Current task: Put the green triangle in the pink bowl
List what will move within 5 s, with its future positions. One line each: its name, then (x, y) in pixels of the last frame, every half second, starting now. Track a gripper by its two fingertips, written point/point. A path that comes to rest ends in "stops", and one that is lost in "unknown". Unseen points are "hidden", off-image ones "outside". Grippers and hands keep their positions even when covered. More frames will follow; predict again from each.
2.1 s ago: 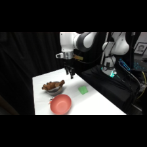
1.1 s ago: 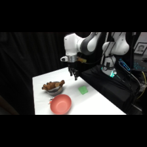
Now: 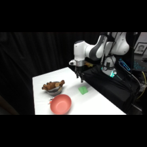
green sponge: (83, 90) (83, 90) (83, 90) (83, 90) (83, 90) (83, 90) (83, 90) (83, 90) (82, 86) (82, 80) (81, 76)
gripper: (77, 78)/(82, 82) (79, 80)/(83, 85) (80, 83)/(84, 88) (81, 85)/(85, 90) (82, 86)/(86, 91) (82, 88)/(85, 92) (83, 90)/(84, 91) (83, 89)/(84, 91) (82, 85)/(83, 86) (82, 79)/(83, 80) (81, 76)/(82, 77)

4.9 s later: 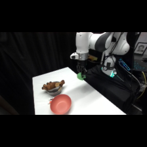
green sponge: (81, 76) (75, 75) (69, 78) (65, 84) (61, 91) (59, 97) (60, 100) (61, 104) (61, 107) stops
gripper: (81, 76)/(82, 77) (76, 74)/(77, 75) (70, 77)/(71, 79) (64, 82)/(65, 84) (60, 89)/(61, 91) (59, 95)/(60, 97) (61, 99)/(61, 100) (60, 99)/(62, 103) (58, 97)/(62, 105) (58, 95)/(61, 103) (61, 89)/(65, 97)

